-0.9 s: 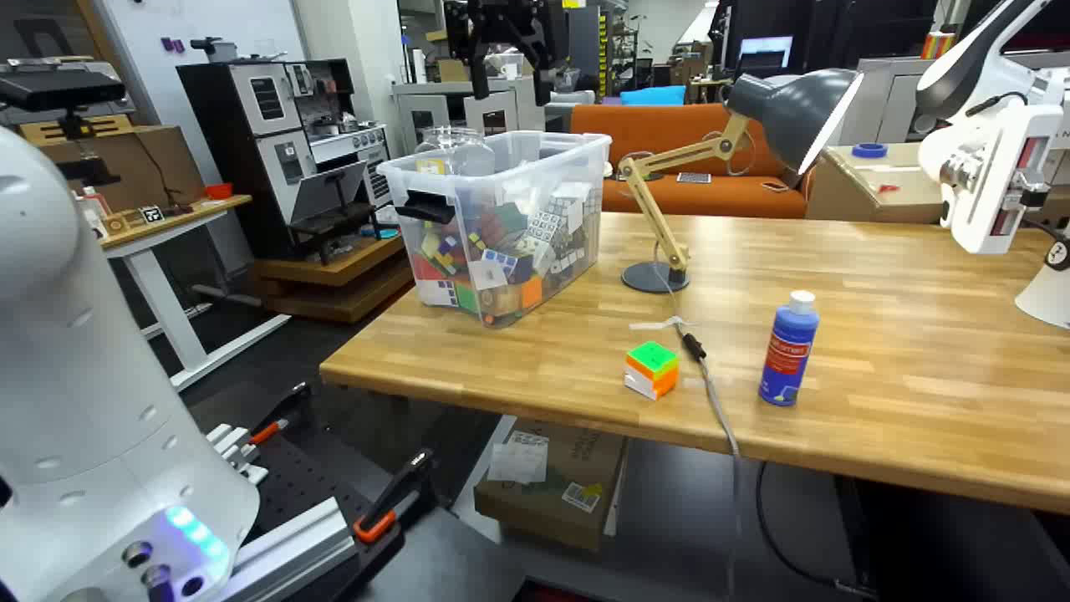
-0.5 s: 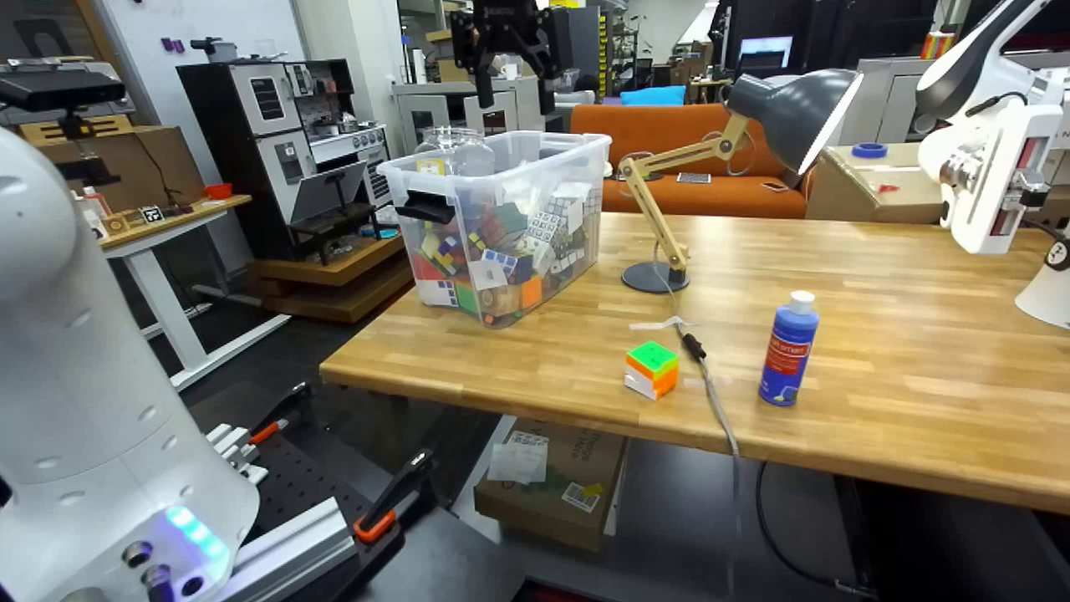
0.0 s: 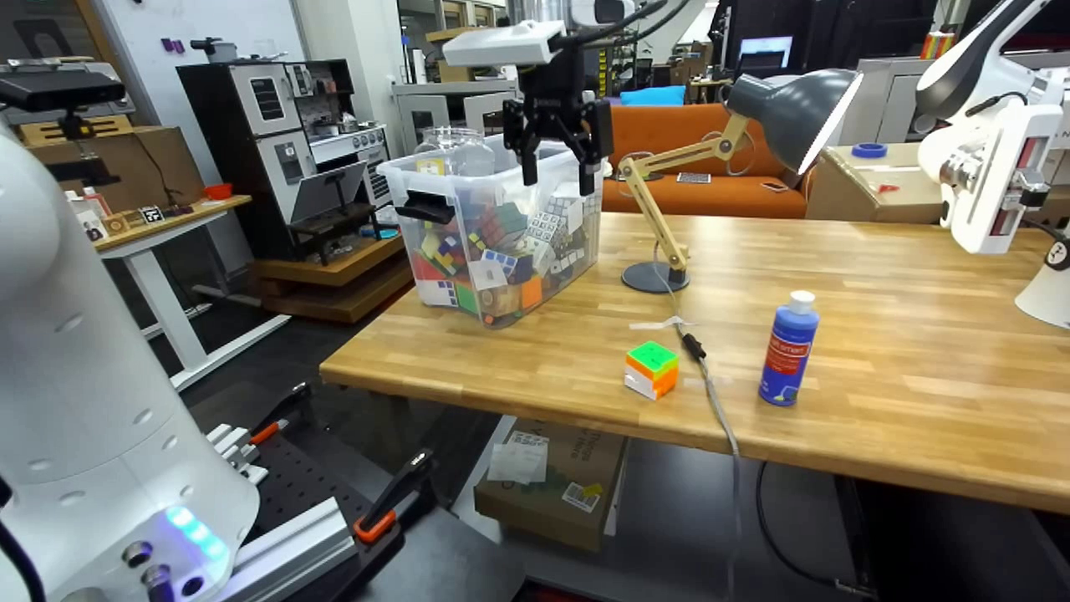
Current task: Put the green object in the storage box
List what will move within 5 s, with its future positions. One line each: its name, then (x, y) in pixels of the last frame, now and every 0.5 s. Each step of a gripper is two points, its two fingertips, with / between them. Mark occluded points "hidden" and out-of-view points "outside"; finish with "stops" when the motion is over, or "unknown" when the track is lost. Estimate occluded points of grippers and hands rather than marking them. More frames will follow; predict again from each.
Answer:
green-topped puzzle cube: (650, 370) (650, 370) (650, 370) (650, 370) (650, 370) (650, 370) (650, 370) (653, 370) (657, 371) (660, 362) (655, 308)
gripper: (587, 192)/(534, 185) (595, 222)/(543, 212) (594, 229)/(543, 217) (641, 287)/(590, 271) (664, 329)/(614, 312) (665, 327)/(615, 311) (677, 366)/(629, 346) (686, 373)/(639, 354) (692, 372)/(659, 359) (691, 366)/(660, 354) (694, 300)/(661, 293)

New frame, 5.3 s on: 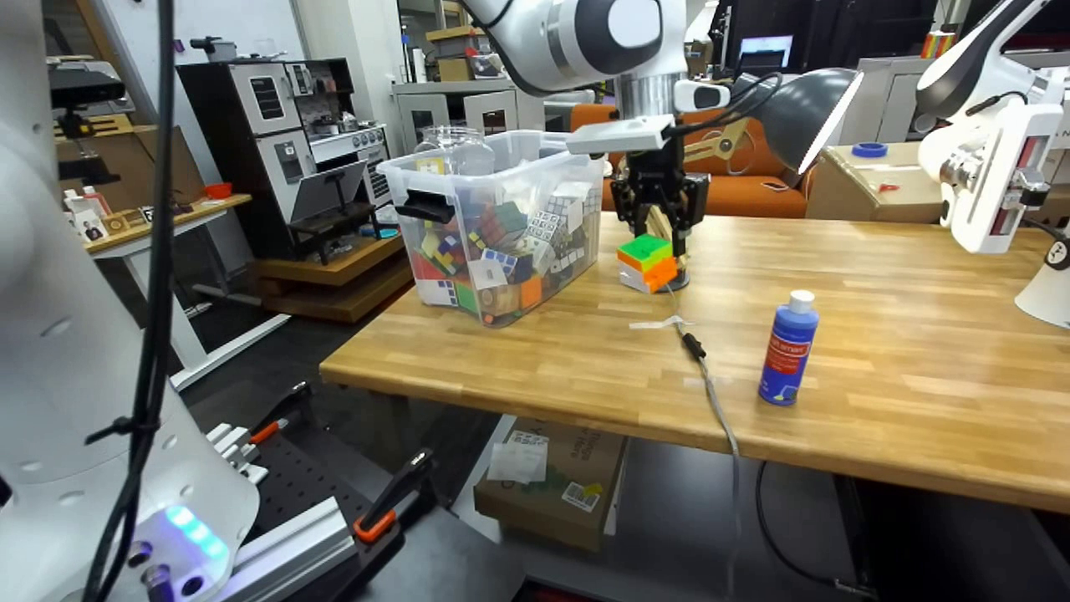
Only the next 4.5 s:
green-topped puzzle cube: (647, 263) (621, 167) (560, 127) (505, 129) (506, 162) (506, 194) (507, 222) stops
gripper: (679, 255)/(645, 251) (650, 148)/(617, 154) (580, 108)/(551, 120) (518, 109)/(492, 122) (502, 163)/(475, 173) (510, 161)/(472, 174) (524, 142)/(482, 156) (561, 125)/(517, 139) (564, 177)/(521, 180) (557, 178)/(515, 180)

